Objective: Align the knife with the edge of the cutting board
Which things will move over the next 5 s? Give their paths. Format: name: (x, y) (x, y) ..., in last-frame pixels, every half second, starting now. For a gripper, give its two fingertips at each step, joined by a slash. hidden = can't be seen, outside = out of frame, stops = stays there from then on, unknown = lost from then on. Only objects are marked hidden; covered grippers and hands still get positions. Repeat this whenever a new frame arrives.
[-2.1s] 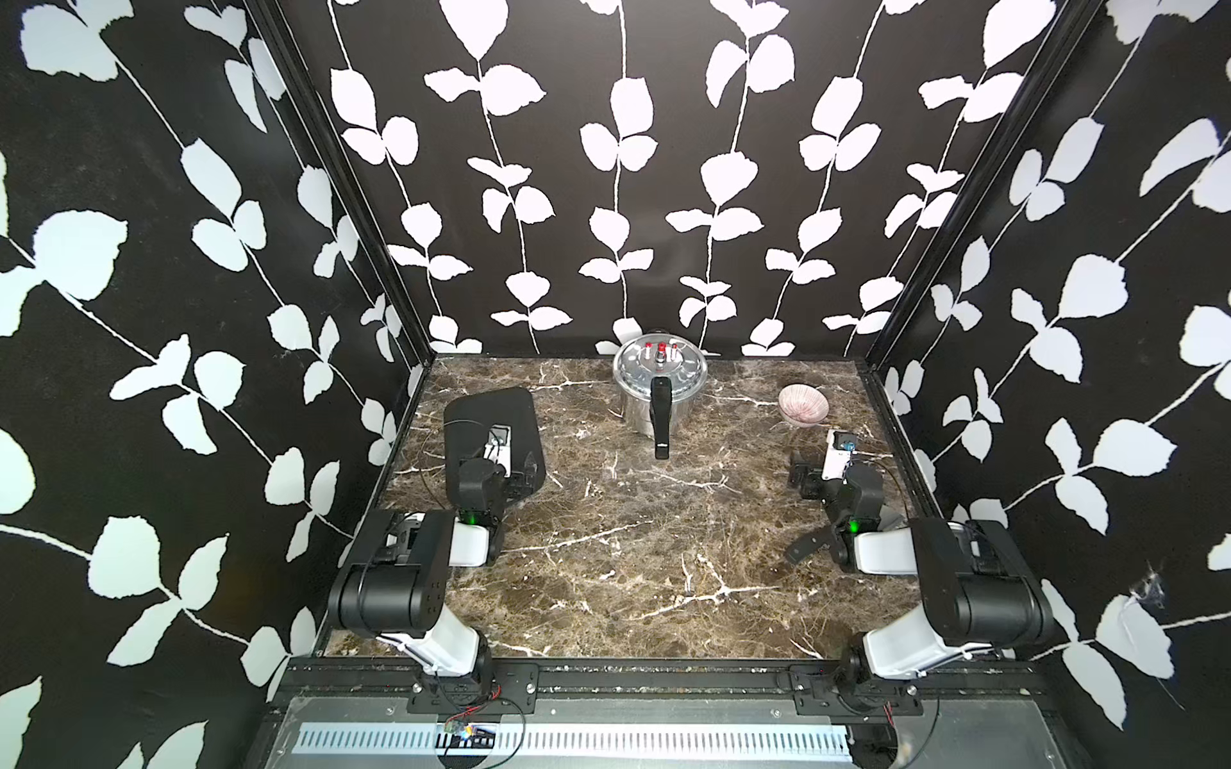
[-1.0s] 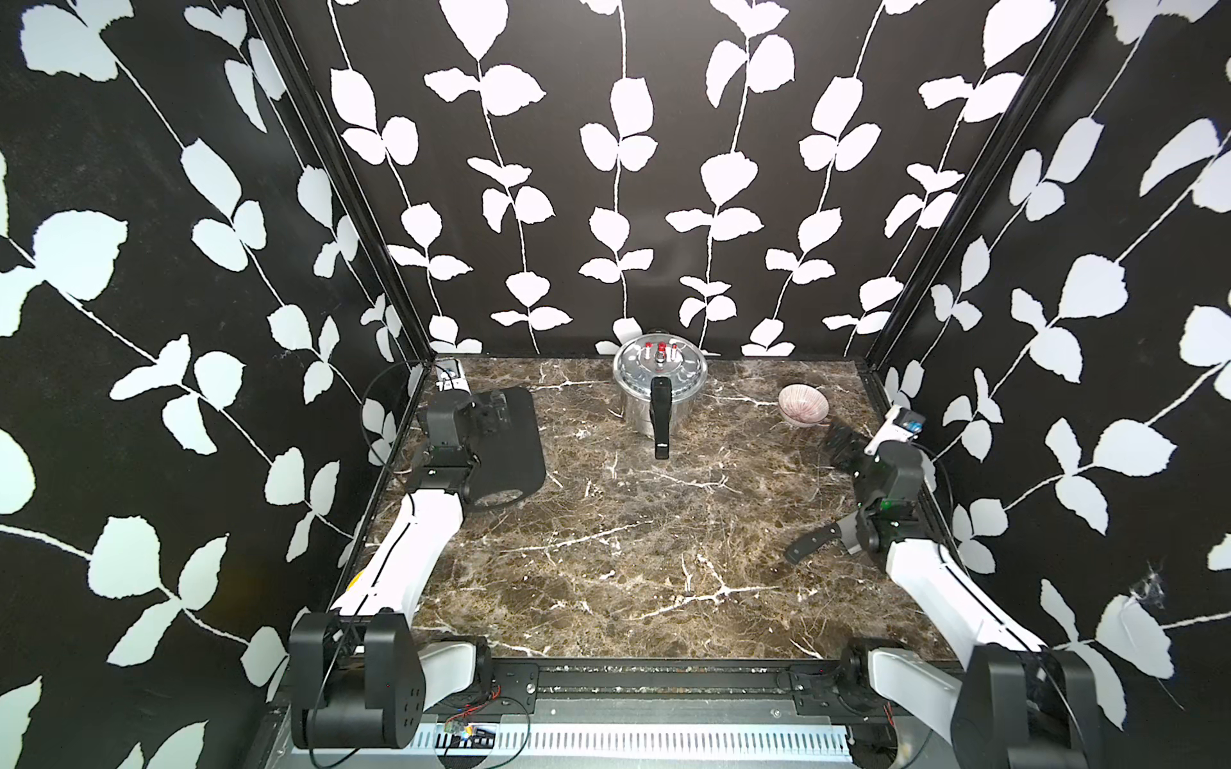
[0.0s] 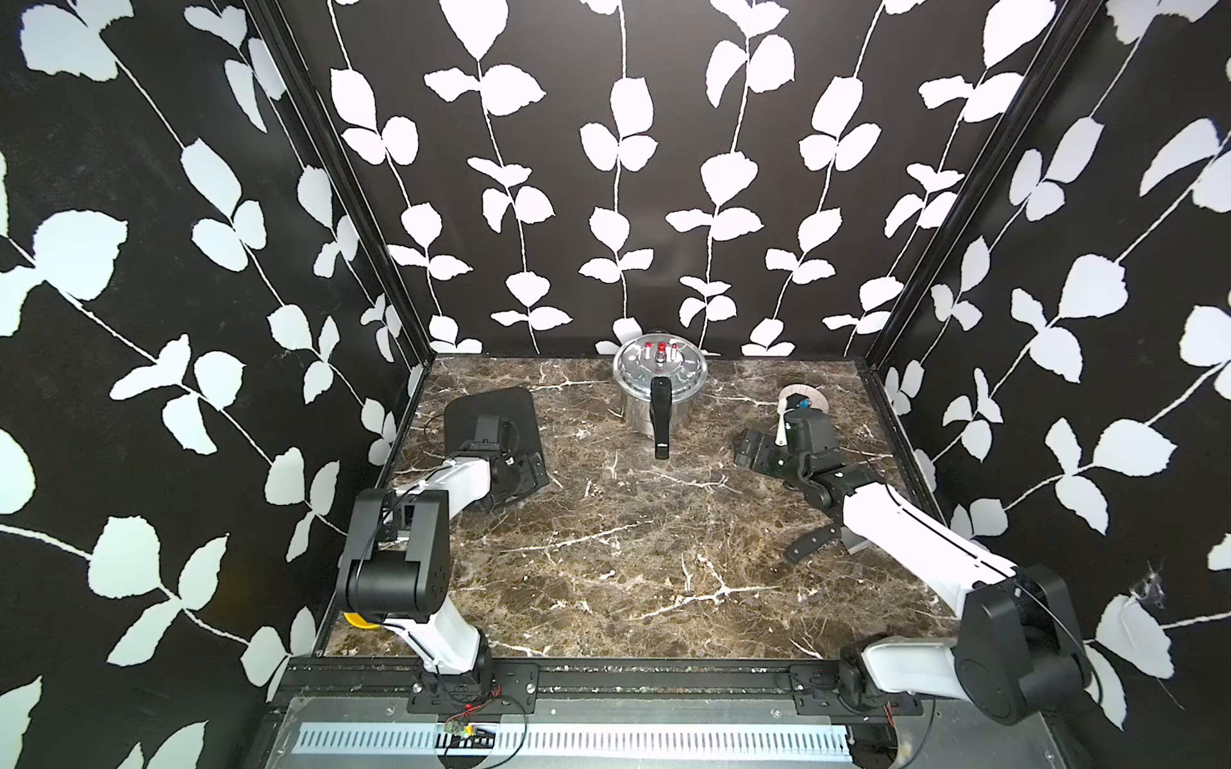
black cutting board: (494, 446) (511, 454) (569, 492) (578, 503) (579, 504) (584, 498) (621, 500) (621, 500) (610, 506) (594, 518) (594, 529)
left gripper: (537, 459)/(542, 483) (594, 476)/(599, 494) (655, 516)/(656, 544) (576, 495)/(586, 528) (543, 469)/(550, 494) (557, 440)/(564, 460) (606, 440)/(610, 463) (608, 440)/(612, 463) (613, 443)/(616, 465) (620, 451)/(622, 472) (563, 458)/(571, 484)
right gripper: (735, 458)/(742, 434) (736, 465)/(743, 442) (733, 485)/(738, 460) (677, 535)/(674, 505) (616, 542)/(608, 513) (595, 571)/(586, 546) (591, 606)/(578, 579) (650, 559)/(642, 529) (623, 571)/(614, 544) (589, 599)/(579, 572) (620, 559)/(613, 529)

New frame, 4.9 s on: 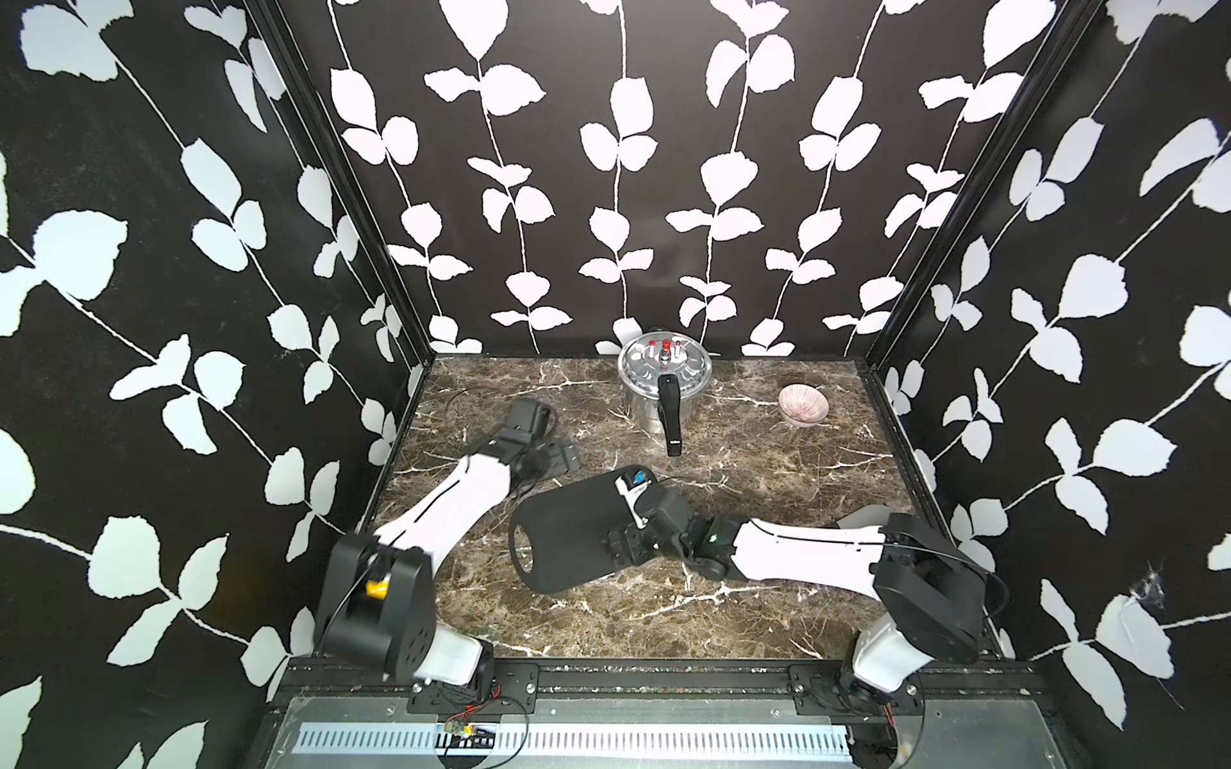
black cutting board: (594, 529) (594, 529) (593, 523) (600, 512) (601, 510) (603, 509) stops
left gripper: (569, 442)/(577, 467) (537, 520)/(546, 550) (547, 507)/(557, 534) (555, 486)/(565, 513) (559, 480)/(567, 507) (560, 478)/(568, 505) (564, 474)/(572, 501) (565, 467)/(572, 495) (558, 438)/(566, 469) (560, 454)/(567, 484) (562, 454)/(569, 484)
right gripper: (615, 565)/(608, 536) (639, 533)/(635, 502) (640, 531)/(637, 500) (646, 532)/(646, 502) (648, 535)/(648, 504) (648, 536)/(648, 505) (648, 532)/(648, 501) (655, 526)/(655, 495) (704, 506)/(708, 471) (787, 511)/(825, 548) (802, 529)/(844, 569)

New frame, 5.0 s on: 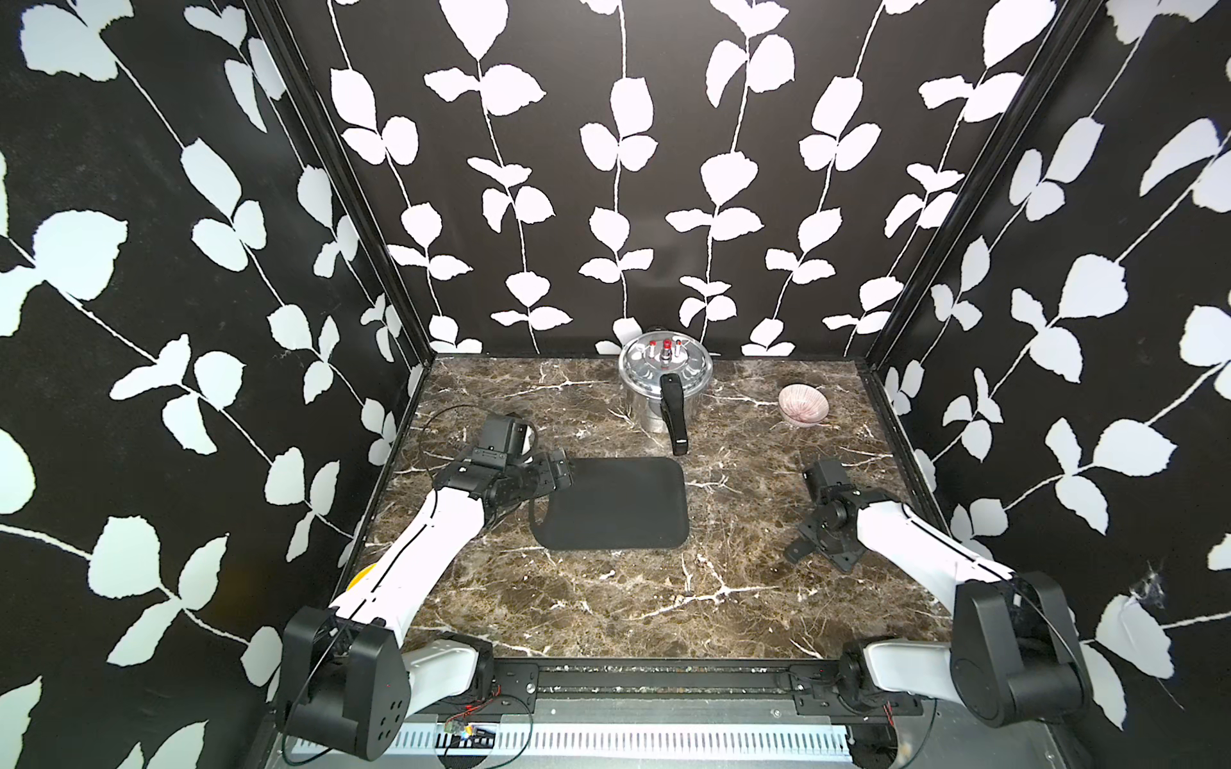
black-handled knife: (846, 531) (844, 531) (841, 527) (792, 524) (749, 524) (711, 528) (680, 535) (665, 542) (666, 541) (667, 535) (667, 531)
right gripper: (802, 529)/(844, 569) (804, 527)/(841, 563) (808, 521)/(846, 558) (768, 531)/(802, 555) (729, 540)/(760, 552) (690, 550)/(723, 554) (659, 560)/(693, 563) (643, 567)/(679, 569) (643, 566)/(680, 568) (644, 558)/(681, 560) (644, 554)/(683, 556)

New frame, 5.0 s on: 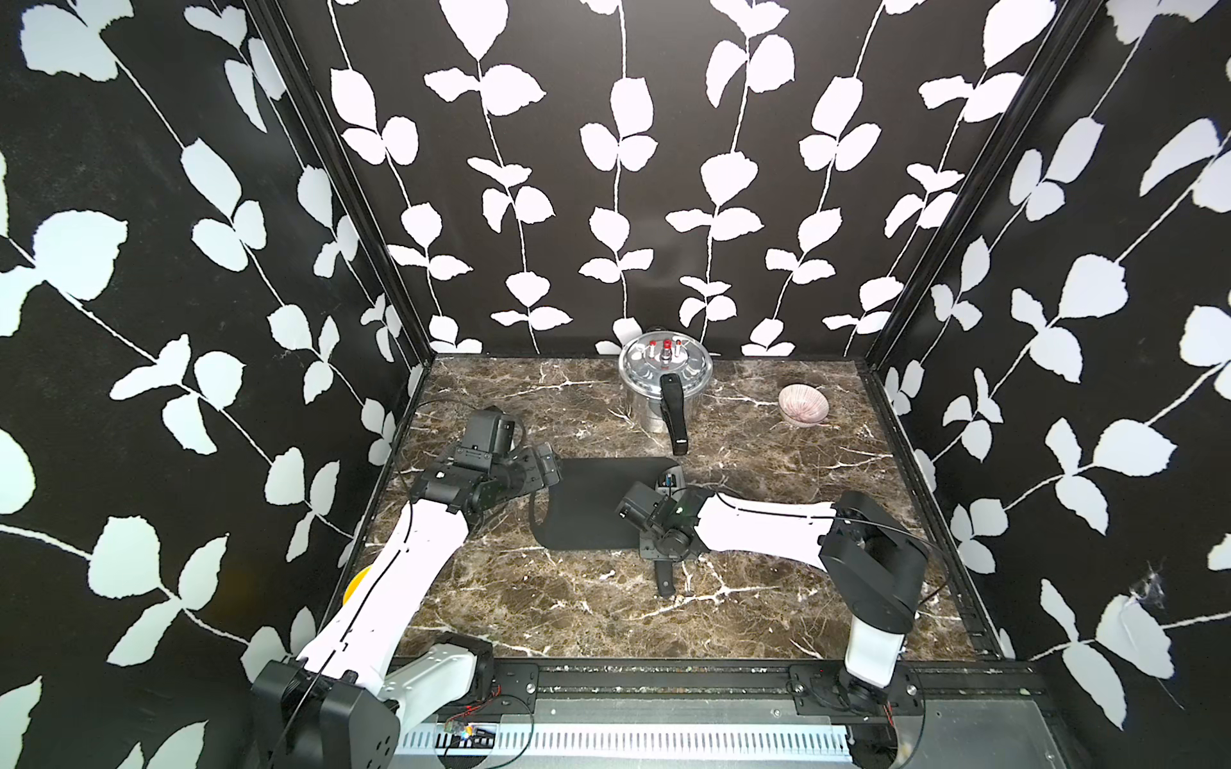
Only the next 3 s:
left gripper: (550, 448)/(558, 483) (550, 448)/(558, 483) (550, 448)/(558, 483) (550, 448)/(558, 483) (546, 442)/(554, 479) (485, 469)/(529, 473) (462, 463)/(527, 467)
right gripper: (644, 554)/(683, 556) (644, 554)/(682, 556) (643, 556)/(681, 556) (642, 556)/(681, 556) (677, 529)/(679, 490) (785, 473)/(842, 481) (800, 471)/(869, 481)

